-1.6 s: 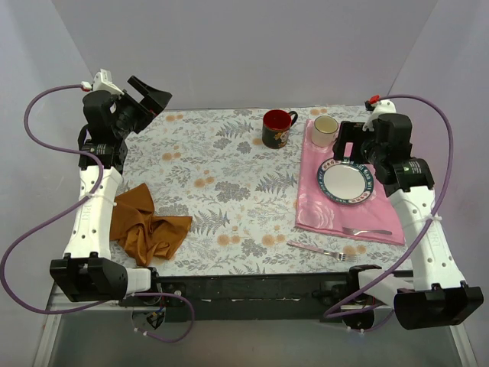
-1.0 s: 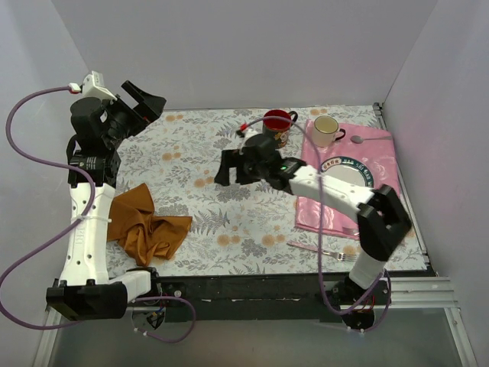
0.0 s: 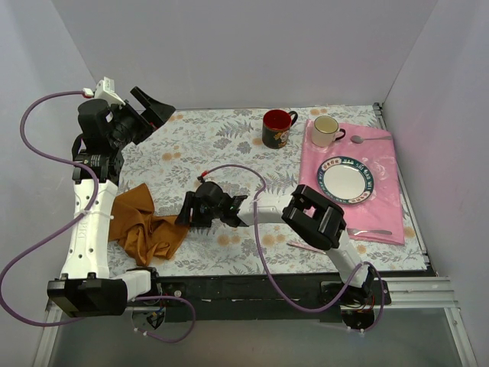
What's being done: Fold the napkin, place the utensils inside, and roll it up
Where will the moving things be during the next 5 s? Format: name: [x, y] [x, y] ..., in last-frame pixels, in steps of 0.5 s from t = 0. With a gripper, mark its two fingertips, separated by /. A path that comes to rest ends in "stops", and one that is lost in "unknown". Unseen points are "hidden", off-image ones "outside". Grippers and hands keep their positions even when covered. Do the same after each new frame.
orange-brown cloth napkin: [145, 224] [174, 219] [204, 213] [204, 214] [205, 214] [200, 189] [177, 156] [186, 168] [200, 181] [204, 191] [205, 193]
robot's left gripper: [154, 122]/[173, 106] [176, 132]/[196, 118] [193, 173]/[206, 167] [198, 187]/[213, 180] [204, 181]/[205, 180] [156, 128]/[158, 126] [86, 91]/[87, 90] [100, 74]/[102, 73] [156, 129]/[176, 129] [140, 146]/[157, 137] [151, 187]/[166, 176]
robot's right gripper: [176, 221]/[188, 223] [228, 200]/[228, 200] [261, 200]/[261, 200] [261, 200]/[261, 200] [263, 200]/[263, 200] [259, 159]/[259, 159] [242, 143]/[242, 143] [257, 114]/[257, 114] [254, 135]/[261, 133] [229, 161]/[244, 151] [229, 222]/[238, 215]

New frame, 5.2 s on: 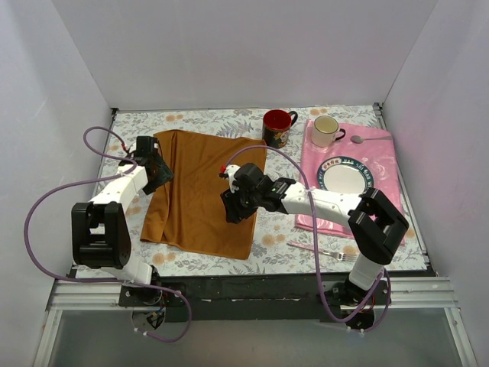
robot's left gripper: [155, 189]/[167, 180] [161, 197]/[169, 192] [154, 191]/[155, 190] [110, 181]/[123, 170] [140, 210]/[153, 199] [147, 219]/[159, 209] [152, 215]/[161, 208] [155, 214]/[159, 211] [151, 215]/[153, 214] [97, 235]/[105, 216] [135, 179]/[144, 167]
robot's right gripper: [227, 220]/[235, 213] [228, 221]/[235, 216] [234, 227]/[235, 226] [239, 225]/[239, 224] [235, 226]/[236, 225] [241, 231]/[242, 230] [242, 231]/[244, 230] [245, 233]/[246, 232] [247, 233]/[247, 233] [248, 232]/[248, 232] [238, 218]/[240, 217]

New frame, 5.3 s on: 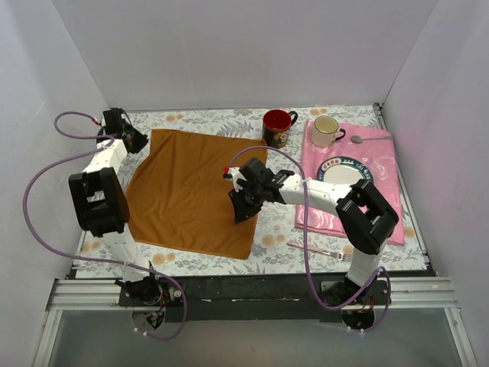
robot's left gripper: [145, 143]/[146, 141] [156, 145]/[156, 144] [148, 141]/[149, 140] [138, 147]/[143, 141] [176, 168]/[187, 161] [168, 198]/[181, 189] [157, 202]/[175, 189] [152, 205]/[166, 189] [149, 206]/[158, 193] [143, 215]/[151, 201] [152, 189]/[165, 169]
robot's right gripper: [236, 221]/[238, 219] [238, 225]/[238, 225] [238, 227]/[239, 226] [246, 207]/[248, 206] [266, 197]/[281, 192] [235, 231]/[241, 226] [234, 239]/[239, 234] [240, 240]/[245, 235] [247, 211]/[254, 206] [271, 186]/[279, 184] [237, 232]/[242, 228]

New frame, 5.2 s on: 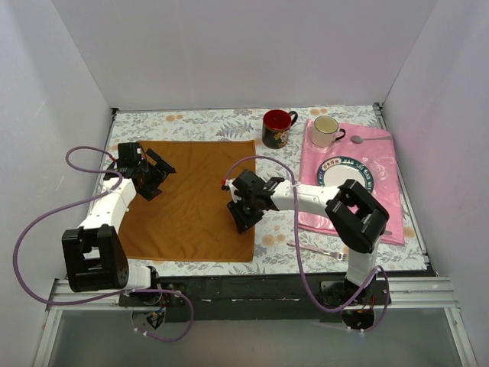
orange-brown cloth napkin: [189, 202] [190, 200] [190, 200] [190, 200] [190, 200] [190, 200] [190, 200] [192, 198] [202, 191] [210, 184] [213, 180]
robot's left gripper: [160, 190]/[174, 171] [148, 206]/[162, 184] [108, 252]/[107, 225] [109, 261]/[105, 236] [111, 258]/[107, 239] [112, 260]/[107, 243] [110, 254]/[108, 248] [113, 226]/[113, 224] [174, 169]/[176, 168] [205, 148]/[207, 147] [224, 143]/[226, 143]
robot's right gripper: [239, 231]/[243, 228] [242, 226]/[247, 223] [242, 217]/[248, 213] [249, 223]/[255, 218] [249, 224]/[255, 218] [249, 224]/[255, 219] [249, 224]/[255, 219] [251, 222]/[257, 217] [268, 203]/[275, 200] [272, 201]/[280, 198] [274, 204]/[281, 201]

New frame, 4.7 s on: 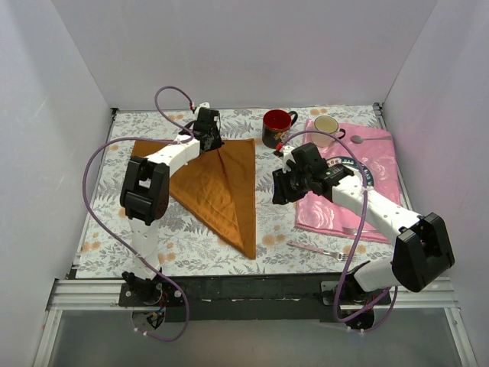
robot's left gripper: [215, 144]/[216, 143] [228, 138]/[230, 138] [237, 143]/[238, 143] [245, 142]/[247, 143] [247, 144]/[248, 145] [247, 140]/[249, 140] [248, 141]/[249, 141] [248, 142]/[249, 142] [249, 140]/[250, 140] [240, 139]/[255, 141] [186, 133]/[191, 130]
robot's right gripper: [273, 201]/[280, 198] [274, 205]/[282, 203] [272, 210]/[279, 208] [271, 215]/[278, 212] [271, 215]/[278, 212] [272, 216]/[278, 214] [272, 216]/[278, 214] [272, 216]/[278, 214] [271, 216]/[278, 214] [268, 218]/[276, 215] [249, 235]/[254, 232]

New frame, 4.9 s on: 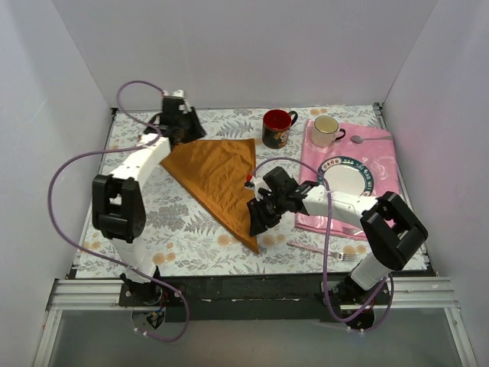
robot's left gripper: [198, 135]/[205, 133] [173, 150]/[175, 149] [165, 146]/[166, 145] [158, 144]/[160, 142] [150, 142]/[152, 140] [144, 135]/[146, 133] [144, 140]/[145, 138] [142, 142]/[144, 140] [183, 135]/[192, 128] [265, 207]/[279, 215] [277, 204]/[289, 215]
robot's right gripper: [250, 234]/[255, 230] [246, 239]/[249, 238] [247, 244]/[250, 242] [248, 249]/[251, 247] [246, 245]/[249, 243] [245, 245]/[248, 242] [248, 248]/[251, 246] [248, 253]/[251, 251] [255, 227]/[268, 221] [316, 212]/[338, 218] [305, 238]/[325, 238]

